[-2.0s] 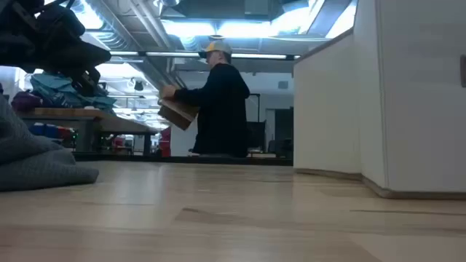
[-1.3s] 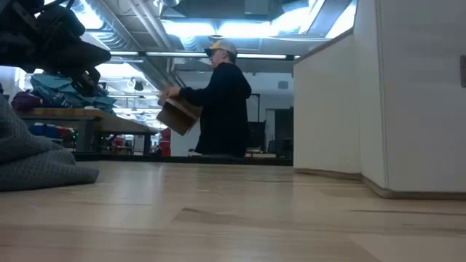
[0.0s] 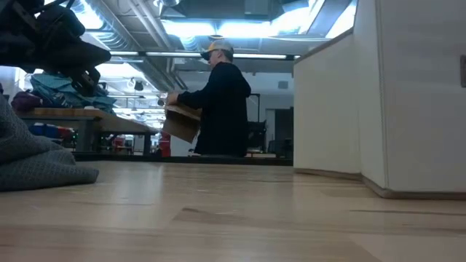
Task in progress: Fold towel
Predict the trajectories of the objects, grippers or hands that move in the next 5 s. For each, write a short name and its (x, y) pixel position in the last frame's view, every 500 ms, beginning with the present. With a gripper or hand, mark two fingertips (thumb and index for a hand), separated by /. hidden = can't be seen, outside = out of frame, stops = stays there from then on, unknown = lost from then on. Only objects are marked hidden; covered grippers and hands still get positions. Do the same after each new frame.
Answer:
brown cardboard box: (182, 122) (177, 117) (169, 111) (167, 107) (163, 102) (162, 108) (179, 124) (181, 127) (195, 135) (186, 135) (169, 116)
hand on the right: (169, 95)/(165, 103) (168, 94)/(164, 100) (166, 91)/(160, 97) (173, 88)/(167, 93) (176, 87)/(170, 88) (177, 94)/(172, 93) (194, 106)/(187, 108) (192, 91)/(186, 90) (182, 125)/(179, 132) (177, 112)/(174, 122) (184, 108)/(180, 114)
hand on the left: outside outside outside (129, 109)/(125, 113) outside outside outside (159, 126)/(155, 132) (184, 111)/(182, 116) (166, 131)/(162, 138) outside
robot's left gripper: (107, 61)/(106, 61) (117, 59)/(117, 58) (116, 8)/(115, 7) outside outside (159, 16)/(159, 16) (167, 44)/(167, 34) (129, 44)/(123, 23) (18, 30)/outside outside outside

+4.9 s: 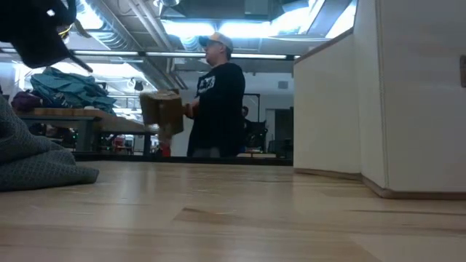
gray towel: (22, 154) (22, 154) (22, 154) (26, 154) (58, 145) (89, 135) (160, 130) (188, 122) (191, 121) (187, 100) (175, 99)
brown cardboard box: (163, 111) (192, 136) (192, 135) (193, 132) (194, 133) (195, 135) hidden hidden hidden (165, 132) (170, 129)
hand on the right: (184, 106)/(181, 111) (183, 120)/(180, 127) (179, 119)/(175, 125) (180, 116)/(178, 126) (178, 121)/(176, 130) (175, 127)/(174, 134) outside outside outside outside outside
robot's left gripper: outside outside outside outside outside (143, 70)/(143, 70) (205, 33)/(205, 33) (220, 12)/(220, 12) (224, 0)/(224, 0) outside outside
robot's right gripper: outside/(379, 9) outside/(379, 8) outside/(381, 5) outside/(381, 5) outside/(381, 4) outside/(381, 3) outside outside outside outside outside

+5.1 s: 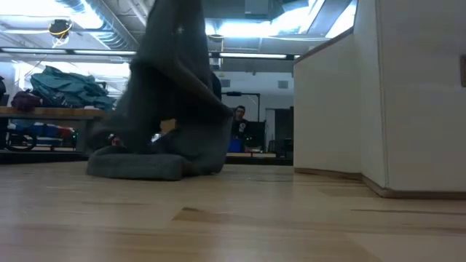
gray towel: (172, 100) (175, 105) (182, 113) (187, 118) (189, 119) (190, 118) (191, 117) (191, 115) (191, 112) (198, 109) (204, 106)
brown cardboard box: (172, 128) (173, 126) (169, 120) (167, 116) (168, 121) (169, 124) (169, 125) (165, 120) (167, 114) hidden hidden
hand on the left: outside outside outside outside (156, 103)/(151, 103) (138, 111)/(131, 110) (157, 104)/(152, 106) outside outside outside outside
robot's left gripper: outside outside outside outside outside outside outside outside outside outside (216, 10)/outside
robot's right gripper: outside outside outside outside outside (232, 4)/outside (235, 6)/outside (231, 5)/outside outside outside outside

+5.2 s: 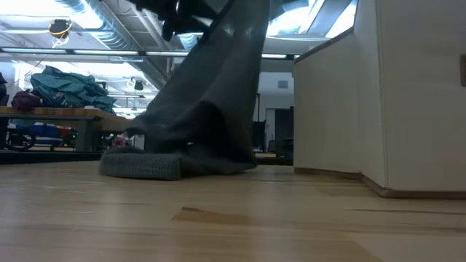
gray towel: (205, 104) (246, 109) (246, 109) (246, 109) (246, 109) (244, 108) (240, 107) (237, 105) (235, 100) (227, 84) (221, 62)
brown cardboard box: hidden (165, 137) (140, 141) hidden hidden hidden hidden hidden hidden hidden hidden
hand on the right: outside (167, 121)/(164, 128) (152, 134)/(148, 140) (156, 143)/(154, 150) (162, 140)/(161, 148) (167, 140)/(167, 147) outside outside (172, 141)/(173, 148) stops
robot's left gripper: (210, 30)/(215, 19) (193, 62)/(198, 56) (184, 91)/(190, 88) (209, 93)/(214, 89) (216, 84)/(216, 79) (216, 84)/(215, 79) (194, 108)/(193, 105) (166, 126)/(165, 123) (162, 123)/(162, 123) (160, 51)/(160, 50) outside

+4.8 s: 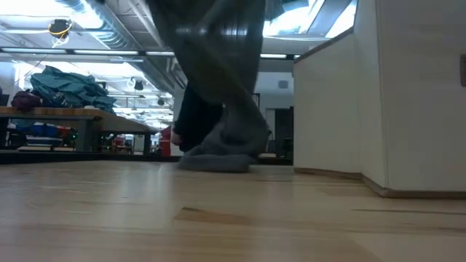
gray towel: (217, 67) (227, 55) (204, 69) (188, 69) (189, 69) (176, 71) (175, 76) (174, 78) (172, 82) (165, 87) (168, 96)

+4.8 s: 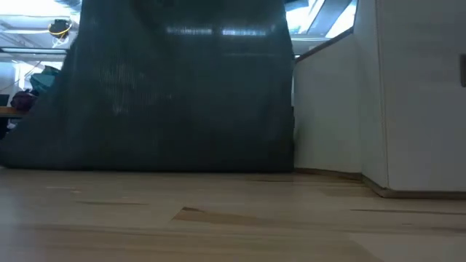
gray towel: (167, 92) (169, 102) (167, 107) (165, 112) (167, 117) (166, 119) (161, 119) (159, 124) (159, 128) stops
robot's left gripper: outside outside (103, 23)/(103, 23) (87, 32)/(87, 32) (82, 51)/(82, 51) (73, 60)/(73, 60) (45, 54)/(45, 54) (42, 82)/(42, 82) (70, 78)/(70, 78) (81, 70)/(81, 70) (77, 75)/(77, 75)
robot's right gripper: outside (256, 13)/(256, 13) (254, 54)/(255, 54) (256, 61)/(256, 61) (263, 76)/(263, 76) (272, 73)/(272, 73) (278, 65)/(277, 65) (280, 104)/(280, 104) (274, 106)/(273, 106) (261, 101)/(261, 101) (278, 108)/(278, 108)

